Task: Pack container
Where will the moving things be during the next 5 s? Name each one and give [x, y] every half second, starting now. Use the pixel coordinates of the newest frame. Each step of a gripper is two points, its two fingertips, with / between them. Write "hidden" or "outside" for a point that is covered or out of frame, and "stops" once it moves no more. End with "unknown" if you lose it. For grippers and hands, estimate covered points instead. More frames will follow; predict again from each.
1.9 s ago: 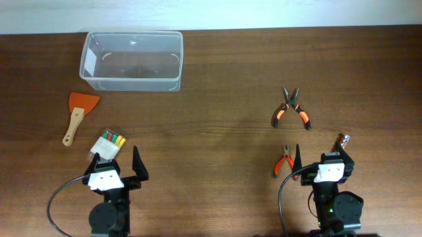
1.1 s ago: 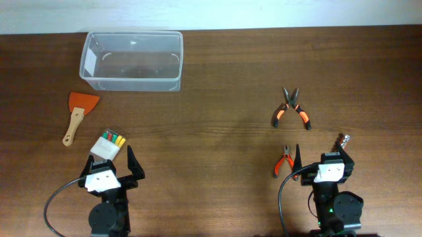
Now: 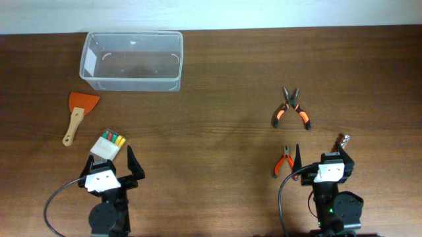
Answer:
clear plastic container: [132, 61] [132, 61] [132, 61] [132, 61] [132, 61] [132, 61] [132, 61] [138, 65] [147, 71] [157, 76] [168, 81]
robot's left gripper: [93, 156]/[128, 147] [92, 156]/[128, 146] [108, 156]/[141, 151] [111, 106]/[148, 103] [125, 39]/[150, 42] [153, 57]/[153, 57] [171, 65]/[171, 65] [180, 74]/[180, 74] [203, 95]/[203, 95] [217, 104]/[217, 104] [219, 94]/[219, 94]
robot's right gripper: [298, 146]/[335, 143] [298, 146]/[335, 143] [292, 146]/[327, 143] [288, 146]/[322, 142] [282, 145]/[314, 145] [280, 147]/[310, 148] stops

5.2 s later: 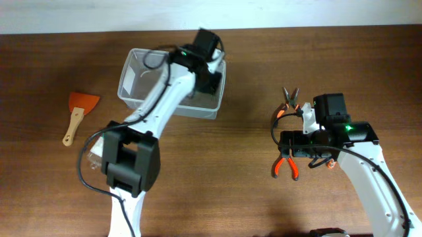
clear plastic container: [172, 84] [172, 84] [172, 84] [172, 84] [174, 85] [176, 85] [188, 90] [201, 95] [218, 99] [218, 100] [218, 103]
robot's left gripper: [207, 83]/[207, 83] [126, 47]/[126, 47] [51, 63]/[51, 63] [44, 65]/[44, 65] stops
robot's right gripper: [280, 147]/[310, 148] [300, 112]/[300, 112] [256, 65]/[256, 65] [211, 82]/[211, 82] [208, 92]/[208, 92] [219, 99]/[219, 99] [238, 109]/[238, 109] [247, 115]/[247, 115] [265, 111]/[265, 111] [253, 118]/[253, 118] [247, 117]/[249, 115]

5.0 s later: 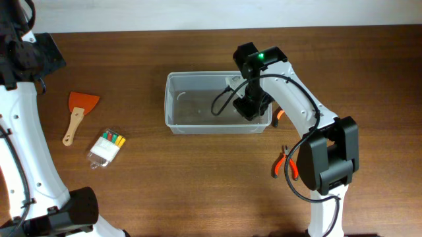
robot's left gripper: [43, 62]/[43, 62] [51, 59]/[62, 56] [93, 75]/[108, 75] [105, 127]/[130, 128] [109, 144]/[145, 141] stops
robot's right gripper: [247, 117]/[249, 115] [267, 60]/[302, 46] [340, 75]/[390, 74] [322, 129]/[365, 128] [298, 114]/[329, 106] [299, 115]/[326, 107] [296, 118]/[321, 112] [296, 119]/[316, 114] [297, 119]/[315, 114] [298, 119]/[315, 114] [303, 117]/[311, 115]

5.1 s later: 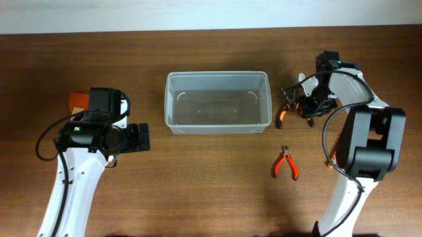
orange and black long-nose pliers: [294, 109] [295, 105] [297, 101] [298, 78] [282, 73] [254, 87] [226, 102] [215, 103] [216, 96] [216, 89] [223, 95]
robot's right gripper: [304, 117]/[310, 115] [306, 117]/[308, 116] [307, 116]/[307, 116] [325, 82]/[325, 82] [256, 80]/[256, 80] [232, 95]/[232, 94] [228, 103]/[229, 103] [228, 104]/[228, 104] [228, 90]/[228, 89] [230, 81]/[230, 81] [235, 90]/[235, 90]

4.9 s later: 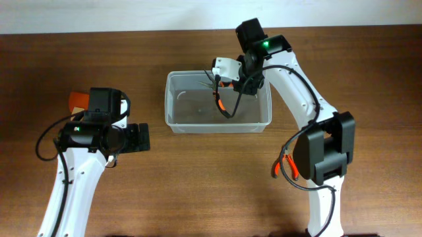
orange and black long-nose pliers: [224, 92] [222, 106] [222, 109] stops
orange socket rail: hidden [338, 151] hidden [338, 151] [338, 151] [338, 151] [338, 151] [338, 151] [338, 151] [337, 150] [318, 125]
robot's right gripper: [236, 86]/[236, 86] [235, 102]/[236, 97] [234, 104]/[237, 91] [291, 92]/[326, 78] [323, 122]/[367, 129] [335, 133]/[364, 156] [329, 135]/[353, 157] [324, 133]/[348, 152] [324, 139]/[345, 156] [330, 145]/[339, 152] [334, 147]/[335, 148]

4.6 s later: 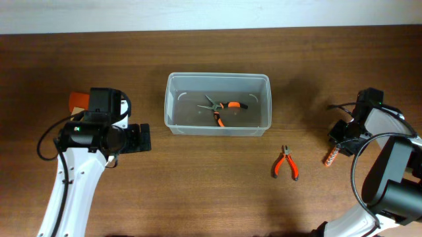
orange socket rail: [336, 150] [312, 116] [287, 82] [255, 92] [238, 113] [236, 118] stops
robot's right gripper: [332, 146]/[338, 151] [332, 146]/[333, 147] [309, 64]/[310, 64] [244, 86]/[244, 86] [232, 116]/[232, 115] [231, 119]/[232, 113] [245, 101]/[261, 80] [308, 99]/[345, 95] [308, 165]/[346, 164] [297, 150]/[331, 148] [296, 160]/[330, 161]

